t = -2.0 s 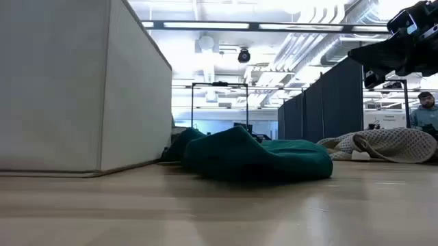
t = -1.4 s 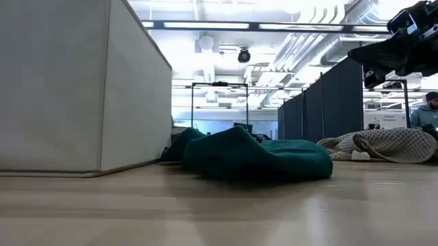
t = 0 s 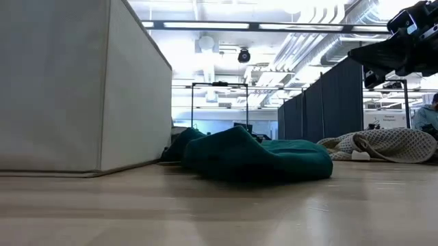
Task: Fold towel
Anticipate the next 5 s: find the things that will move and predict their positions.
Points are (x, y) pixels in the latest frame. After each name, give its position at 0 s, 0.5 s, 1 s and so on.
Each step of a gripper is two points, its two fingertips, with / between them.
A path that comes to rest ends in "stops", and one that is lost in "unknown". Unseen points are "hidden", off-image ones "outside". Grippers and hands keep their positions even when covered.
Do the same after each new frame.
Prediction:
beige fabric storage box: (79, 87) (79, 87) (79, 87) (78, 87) (75, 87) (75, 87) (78, 87) (86, 87) (100, 83) (170, 64) (239, 44)
right gripper: (348, 53)/(350, 55) (347, 48)/(349, 50) (343, 27)/(346, 29) outside outside outside outside outside outside outside outside

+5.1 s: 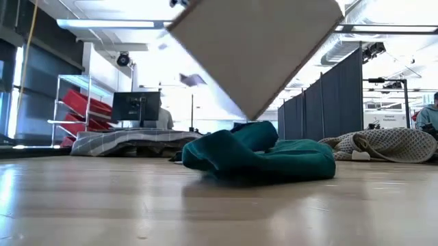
beige fabric storage box: (253, 40) (249, 80) (239, 105) (240, 106) (240, 106) (240, 106) (240, 106) (237, 106) (232, 106) (225, 105) (224, 105)
teal towel: (256, 154) (235, 161) (221, 165) (221, 165) (221, 165) (221, 165) (221, 165) (218, 165) (213, 165) (208, 167) (207, 168)
gray checked towel: (139, 142) (133, 143) (125, 143) (125, 143) (125, 143) (125, 143) (124, 143) (119, 143) (96, 126) (64, 98) (58, 92)
left gripper: outside (216, 64)/(220, 64) (220, 71)/(227, 70) (185, 36)/(192, 29) (154, 46)/(159, 42) (130, 87)/(135, 86) (120, 129)/(126, 129) (116, 149)/(120, 150) (97, 109)/(102, 109) (72, 38)/(77, 38) (60, 11)/(65, 11)
right gripper: outside (271, 3)/(274, 5) outside outside outside outside outside outside outside (281, 2)/(283, 5) (281, 2)/(283, 5)

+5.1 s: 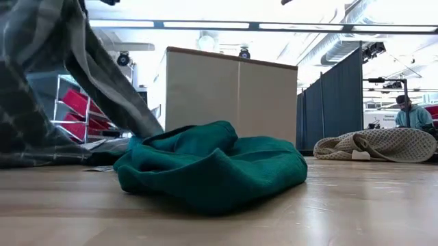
beige fabric storage box: (224, 105) (224, 105) (224, 105) (224, 95) (222, 91) (221, 109) (227, 113) stops
teal towel: (207, 168) (207, 168) (207, 168) (215, 167) (227, 166) (227, 166) (227, 166) (227, 166) (226, 166) (225, 166) (200, 163)
gray checked towel: (58, 92) (59, 107) (60, 126) (62, 126) (65, 126) (65, 126) (65, 126) (65, 126) (66, 128) (68, 138) (58, 122)
left gripper: (58, 8)/(63, 8) (47, 33)/(64, 41) (29, 66)/(50, 75) (46, 96)/(68, 96) (62, 103)/(79, 102) (68, 104)/(83, 103) (67, 104)/(82, 103) (49, 92)/(69, 93) (29, 90)/(54, 92) (51, 154)/(65, 150) (53, 103)/(59, 101)
right gripper: (281, 2)/(283, 5) (271, 23)/(277, 28) (258, 69)/(270, 74) (259, 78)/(266, 81) (261, 77)/(264, 78) (261, 90)/(266, 92) (260, 85)/(269, 87) (280, 50)/(289, 55) (304, 21)/(311, 29) (305, 9)/(311, 18) outside

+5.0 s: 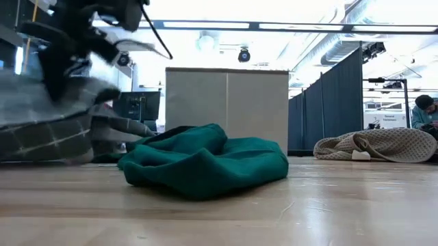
gray checked towel: (58, 122) (84, 116) (95, 124) (96, 128) stops
left gripper: (53, 103)/(59, 101) (98, 97)/(103, 97) (112, 87)/(119, 89) (100, 71)/(109, 75) (80, 56)/(86, 60) (53, 51)/(59, 54) (18, 60)/(26, 62) (10, 63)/(18, 65) (20, 64)/(27, 64) (23, 63)/(30, 64) (30, 61)/(40, 62)
right gripper: outside outside (339, 1)/(342, 3) (326, 6)/(329, 8) (305, 14)/(309, 17) (272, 42)/(278, 46) (220, 100)/(231, 105) (201, 88)/(210, 94) (205, 54)/(212, 60) (214, 112)/(226, 119) (199, 124)/(211, 136)

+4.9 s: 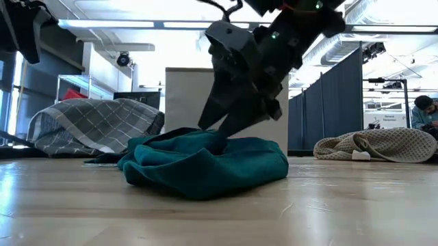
teal towel: (200, 164) (200, 159) (158, 117) (190, 124) (233, 137) (216, 146) (194, 162) (196, 157) (188, 140) (216, 117) (216, 108)
left gripper: (30, 63)/(38, 62) (27, 52)/(48, 62) outside (92, 68)/(106, 61) (98, 101)/(121, 91) (122, 144)/(156, 131) (145, 161)/(173, 149) (132, 139)/(147, 132) (120, 86)/(124, 83) outside outside
right gripper: (201, 128)/(215, 142) (192, 107)/(197, 111) outside outside outside outside (283, 53)/(290, 55) (283, 53)/(289, 55) outside outside outside

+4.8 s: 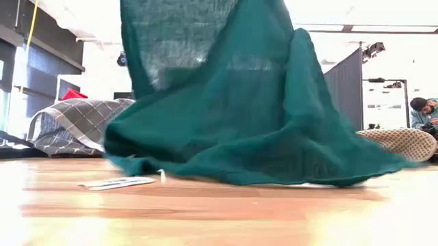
teal towel: (233, 103) (191, 117) (170, 137) (166, 146) (159, 142) (151, 135) (143, 129) (164, 116) (204, 98) (243, 80) (245, 81)
left gripper: outside (27, 24)/(33, 22) (14, 46)/(21, 45) (7, 50)/(14, 49) outside outside outside outside outside outside outside
right gripper: outside (318, 13)/(324, 16) (373, 43)/(384, 43) (381, 80)/(402, 77) (351, 87)/(374, 84) (333, 78)/(349, 78) (316, 70)/(325, 72) outside outside outside outside

